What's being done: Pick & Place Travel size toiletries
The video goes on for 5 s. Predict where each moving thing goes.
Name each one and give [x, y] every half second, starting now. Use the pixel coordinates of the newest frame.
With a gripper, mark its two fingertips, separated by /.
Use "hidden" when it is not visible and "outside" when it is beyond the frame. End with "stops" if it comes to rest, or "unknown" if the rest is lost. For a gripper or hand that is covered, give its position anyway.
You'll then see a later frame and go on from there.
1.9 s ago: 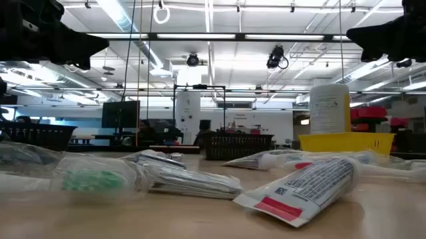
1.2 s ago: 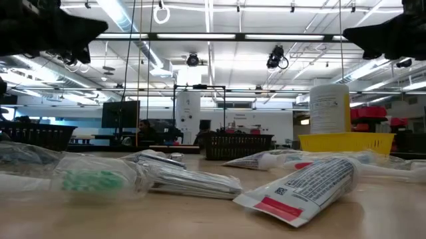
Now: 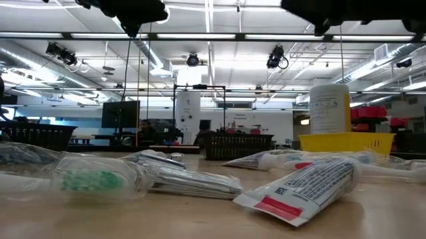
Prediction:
small white tube: [142, 159] [142, 159] [142, 159] [142, 159] [142, 159] [141, 118] [98, 100] [50, 92] hidden hidden hidden
robot's left gripper: [169, 19]/[166, 11] [170, 86]/[162, 79] [160, 139]/[146, 136] [152, 164]/[136, 167] [144, 165]/[137, 167] [154, 119]/[150, 118] [93, 82]/[94, 83] [41, 95]/[41, 97] [8, 134]/[8, 136] [45, 135]/[45, 139] [50, 145]/[52, 150]
robot's right gripper: [276, 8]/[276, 8] [251, 52]/[249, 59] [249, 82]/[247, 92] [252, 88]/[249, 97] [252, 88]/[250, 97] [252, 88]/[250, 98] [248, 90]/[247, 98] [246, 93]/[247, 100] stops

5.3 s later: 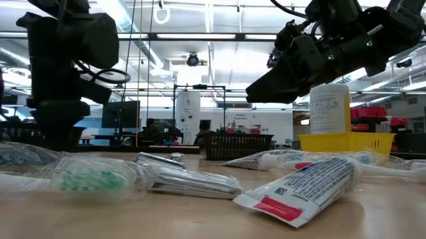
black plastic basket: [39, 138] [66, 140] [83, 142] stops
plastic-wrapped toothbrush: [292, 157] [292, 157] [292, 157] [292, 157] [292, 157] [292, 157] [290, 157] [288, 157] [261, 137] [234, 117] [228, 118]
robot's left gripper: [61, 151]/[65, 156] [95, 144]/[100, 148] [119, 124]/[125, 127] [146, 89]/[149, 83] [155, 80]/[155, 72] [157, 85]/[157, 78] [154, 86]/[153, 79] stops
robot's right gripper: [246, 93]/[246, 100] [246, 93]/[246, 100] [246, 93]/[246, 100] [247, 95]/[247, 102] [252, 89]/[249, 100] [297, 130]/[293, 132] [294, 168]/[296, 164] [288, 163]/[289, 162] [262, 116]/[262, 116] [230, 103]/[230, 102] [234, 126]/[234, 125]

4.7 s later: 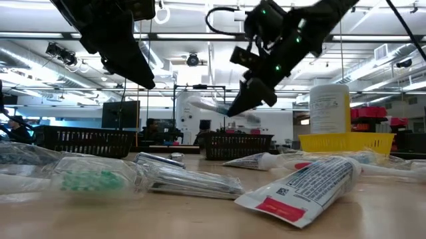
plastic-wrapped toothbrush: [224, 110] [232, 123] [227, 135] stops
robot's left gripper: [154, 87]/[153, 80] [154, 86]/[153, 79] [154, 86]/[154, 79] [154, 86]/[154, 79] [156, 86]/[156, 79] [163, 80]/[166, 76] [179, 62]/[183, 56] [180, 61]/[181, 56] [181, 60]/[183, 55] [174, 78]/[173, 67] [65, 143]/[62, 139]
robot's right gripper: [228, 116]/[228, 115] [234, 128]/[234, 126] [232, 127]/[233, 122] [232, 107]/[233, 106] [253, 101]/[250, 107] [267, 104]/[266, 113] [273, 97]/[272, 108] [275, 114]/[274, 121] [265, 116]/[267, 122] [260, 115]/[261, 119] [262, 118]/[262, 123]

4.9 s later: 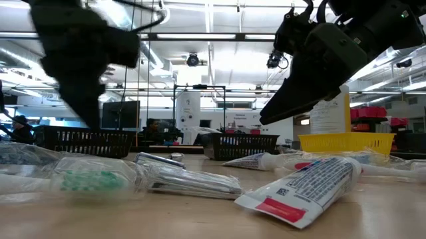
blue disposable razor: [25, 157] [25, 157] [25, 157] [107, 118] [191, 79] [200, 80] [202, 80] [202, 80] [202, 82] [213, 100] [260, 97]
robot's left gripper: [87, 137]/[86, 131] [31, 164]/[24, 164] [32, 170]/[30, 171] [132, 118]/[131, 117] [195, 85]/[195, 84] [204, 86]/[204, 85] [205, 87]/[205, 86] [204, 87]/[205, 86] [204, 88]/[205, 86] [204, 88]/[205, 85] [206, 86]/[209, 84]
robot's right gripper: [262, 117]/[262, 122] [262, 118]/[261, 122] [255, 111]/[254, 116] [236, 87]/[235, 95] [224, 61]/[221, 73] [220, 67]/[219, 74] [218, 67]/[218, 72] [219, 72]/[219, 75] [220, 75]/[220, 77] [225, 87]/[225, 88] [269, 88]/[270, 90]

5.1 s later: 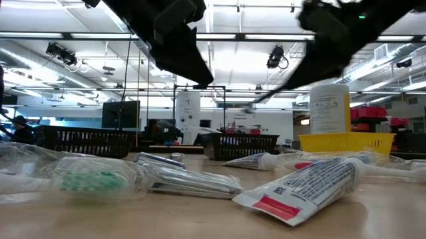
blue disposable razor: [273, 93] [343, 110] hidden hidden hidden hidden hidden hidden hidden hidden hidden
robot's left gripper: [210, 81]/[214, 79] [214, 78]/[218, 75] [215, 77]/[219, 75] [217, 75]/[221, 72] [219, 75]/[221, 71] [218, 76]/[222, 71] [214, 74]/[219, 68] [193, 83]/[195, 78] [188, 94]/[190, 92] [175, 91]/[176, 89] [167, 91]/[167, 91]
robot's right gripper: [290, 87]/[291, 88] [352, 104]/[355, 104] [347, 138]/[350, 138] [328, 122]/[335, 121] [282, 65]/[284, 75] [284, 67]/[284, 76] [268, 62]/[265, 75] [260, 64]/[253, 83] [249, 127]/[251, 130] [246, 130]/[247, 130] [252, 122]/[253, 122]

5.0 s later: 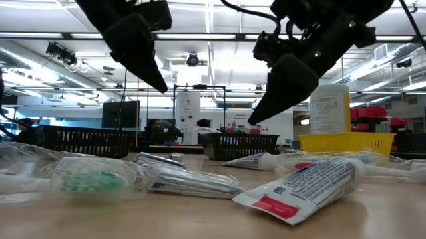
white and red toothpaste tube: [304, 190] [304, 190] [304, 190] [304, 190] [304, 190] [304, 190] [304, 190] [304, 190] [304, 189] [311, 184] [320, 181]
stack of foil packets: [192, 181] [192, 181] [192, 181] [192, 181] [192, 181] [192, 181] [192, 181] [192, 181] [192, 181] [191, 181] [182, 177]
robot's left gripper: [167, 91]/[167, 91] [173, 90]/[175, 90] [176, 91]/[177, 89] [183, 103]/[182, 99] [175, 97]/[173, 90] [175, 84]/[172, 73] [163, 75]/[158, 61] [139, 53]/[130, 37] [152, 52]/[148, 39] [155, 51]/[152, 39] [155, 51]/[152, 39]
robot's right gripper: [252, 122]/[253, 122] [303, 143]/[308, 141] [300, 138]/[302, 139] [290, 118]/[285, 123] [302, 109]/[291, 116] [307, 97]/[290, 109] [286, 75]/[267, 100] [272, 81]/[254, 111] [214, 133]/[215, 146] [199, 191]/[205, 183] [214, 203]/[213, 195]

